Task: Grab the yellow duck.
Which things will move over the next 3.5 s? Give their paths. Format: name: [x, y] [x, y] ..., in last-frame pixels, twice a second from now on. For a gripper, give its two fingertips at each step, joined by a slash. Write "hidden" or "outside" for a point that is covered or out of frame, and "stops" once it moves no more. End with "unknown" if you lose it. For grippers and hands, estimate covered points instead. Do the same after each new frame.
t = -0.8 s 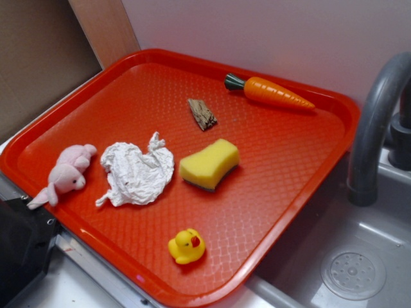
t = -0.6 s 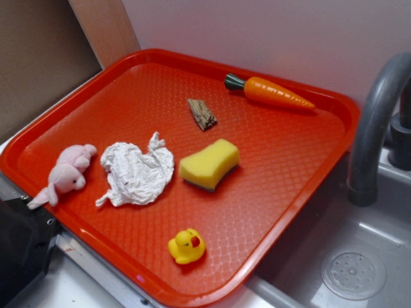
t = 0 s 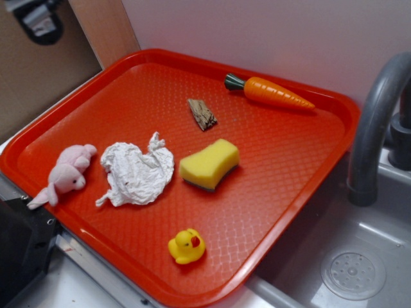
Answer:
yellow rubber duck: [187, 247] [187, 247] [187, 247] [187, 247] [195, 248] [198, 232] [170, 147] [136, 64]
robot's right gripper: [45, 5]/[57, 32] [163, 54]/[144, 106] [204, 143]/[146, 187] [211, 213]/[142, 228] [223, 249]/[162, 271] [213, 240]/[177, 266] [184, 169]/[162, 202] [115, 38]/[112, 62]

